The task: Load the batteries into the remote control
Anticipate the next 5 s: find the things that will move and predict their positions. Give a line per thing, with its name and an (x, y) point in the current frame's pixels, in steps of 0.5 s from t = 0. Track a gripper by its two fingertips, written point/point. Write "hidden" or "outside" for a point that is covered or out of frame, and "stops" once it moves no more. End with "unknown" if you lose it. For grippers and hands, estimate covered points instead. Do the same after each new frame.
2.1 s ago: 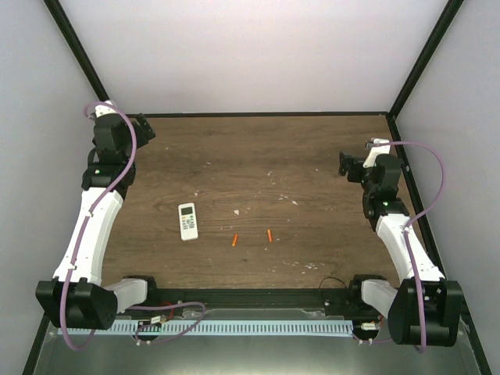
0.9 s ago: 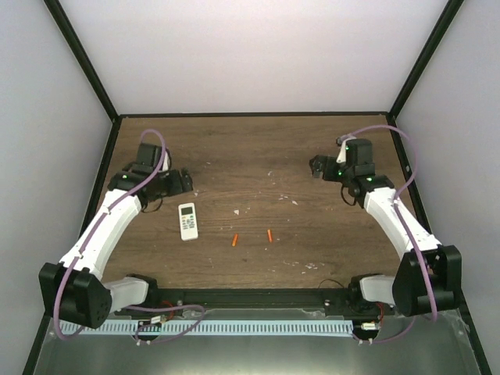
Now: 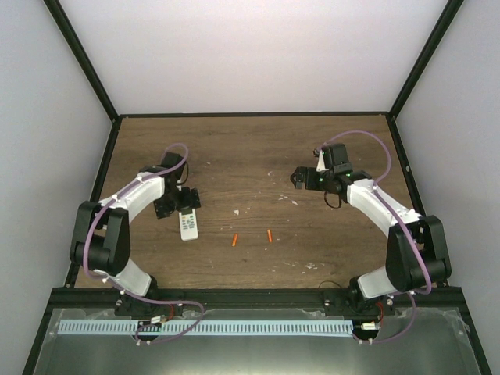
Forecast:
white remote control: (188, 222) (188, 222) (188, 222) (190, 215) (202, 195) (219, 181) (225, 181) (227, 180) (228, 180) (229, 181) (235, 172)
robot's left gripper: (171, 213)/(197, 206) (173, 215)/(199, 209) (175, 216)/(197, 212) (181, 214)/(195, 212) (193, 178)/(207, 175) (215, 171)/(228, 166) (219, 169)/(232, 165) (220, 168)/(233, 163) (221, 168)/(234, 163) (219, 171)/(239, 164) (191, 156)/(209, 140)
robot's right gripper: (293, 177)/(320, 180) (292, 179)/(319, 181) (292, 178)/(319, 181) (289, 180)/(314, 182) (254, 192)/(272, 184) (231, 194)/(246, 184) (226, 193)/(238, 186) (227, 192)/(233, 189) (232, 191)/(234, 190) (232, 191)/(234, 190) (253, 181)/(256, 180)

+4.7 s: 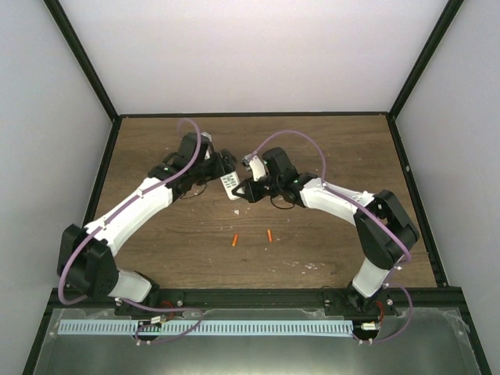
white remote control: (230, 181) (240, 163) (239, 157) (237, 156) (236, 159) (235, 159) (233, 159) (236, 170) (239, 168) (243, 174) (244, 177)
white battery cover: hidden hidden (251, 160) (251, 160) (250, 161) (250, 162) (246, 162) (248, 176) (249, 179) (252, 186) (253, 190)
robot's left gripper: (214, 169)/(235, 159) (191, 152)/(207, 135) (204, 152)/(215, 132) (213, 157)/(225, 139) (218, 158)/(227, 145) (221, 155)/(226, 149) (223, 152)/(226, 149) (227, 164)/(229, 161) (232, 158)/(234, 157) (238, 165)/(241, 165) (237, 167)/(240, 167)
robot's right gripper: (235, 190)/(237, 189) (257, 174)/(259, 172) (254, 164)/(256, 161) (249, 161)/(251, 158) (248, 162)/(250, 159) (248, 162)/(250, 160) (247, 164)/(251, 159) (236, 178)/(253, 154) (242, 182)/(262, 154) (242, 196)/(258, 166) (245, 195)/(259, 168)

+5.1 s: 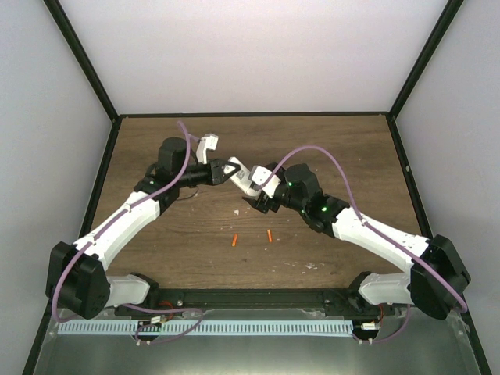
white remote control: (244, 177) (244, 177) (244, 177) (244, 177) (236, 173) (227, 166) (223, 189) (219, 196) (217, 194) (212, 202) (204, 204)
white battery cover: (253, 190) (254, 191) (254, 191) (254, 190) (256, 195) (265, 196) hidden hidden (306, 202) (306, 202) hidden
robot's left gripper: (237, 167)/(239, 167) (238, 168)/(240, 168) (238, 167)/(240, 168) (238, 166)/(240, 166) (235, 167)/(237, 167) (222, 155)/(225, 155) (219, 168)/(222, 168) (213, 191)/(215, 190) (209, 188)/(211, 187) (205, 195)/(206, 194) (195, 198)/(197, 197)
robot's right gripper: (245, 195)/(260, 168) (249, 197)/(262, 172) (250, 195)/(260, 176) (251, 193)/(259, 178) (250, 194)/(258, 180) (256, 206)/(264, 193) (283, 195)/(294, 188) (299, 199)/(312, 194) (297, 200)/(316, 194) (271, 200)/(286, 196) (238, 219)/(251, 215)

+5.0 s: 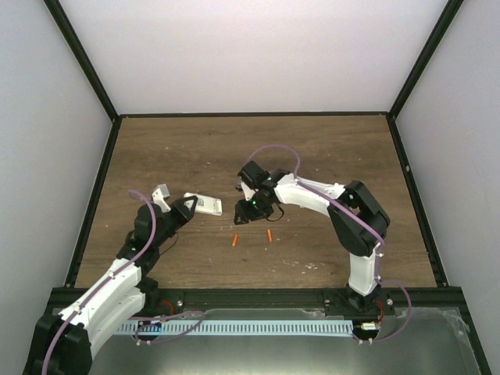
white remote control: (203, 204) (203, 206) (204, 206) (204, 206) (203, 206) (202, 205) (207, 199) (213, 183) (215, 174) stops
orange battery: (234, 240) (234, 240) (234, 240) (234, 240) (235, 241) (240, 239) (251, 202) (241, 179) (236, 171) stops
robot's left gripper: (195, 199)/(197, 198) (195, 199)/(197, 198) (196, 200)/(198, 199) (195, 201)/(197, 199) (194, 200)/(196, 199) (194, 200)/(196, 198) (199, 194)/(201, 193) (204, 174)/(205, 173) (203, 170)/(203, 168) stops
robot's right gripper: (237, 222)/(250, 218) (231, 236)/(243, 233) (231, 238)/(241, 236) (232, 240)/(240, 238) (234, 237)/(239, 236) (236, 236)/(237, 235) (250, 193)/(251, 193) (240, 170)/(241, 170) (236, 164)/(236, 164) stops

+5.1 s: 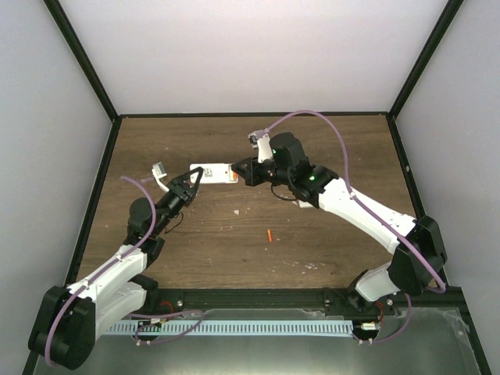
robot's right gripper: (234, 166)/(236, 166) (234, 167)/(235, 167) (234, 168)/(234, 167) (234, 170)/(237, 169) (233, 171)/(239, 169) (239, 163)/(247, 160) (239, 157)/(248, 156) (241, 159)/(251, 158) (256, 152)/(269, 155) (246, 152)/(255, 160) (243, 152)/(249, 160)

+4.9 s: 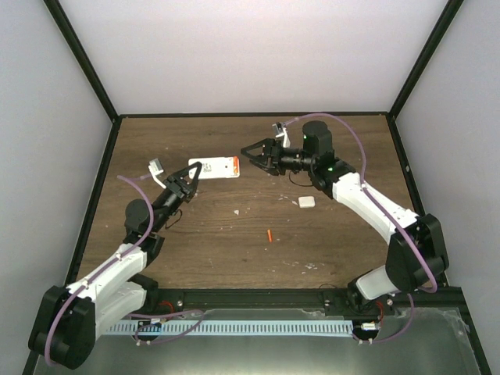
robot's right gripper: (244, 151)/(251, 160) (239, 154)/(244, 161) (237, 153)/(241, 159) (236, 155)/(239, 161) (236, 154)/(238, 159) (236, 154)/(238, 158) (236, 157)/(237, 160) (237, 161)/(238, 163) (238, 163)/(239, 164) (239, 164)/(240, 165) (244, 164)/(250, 166)

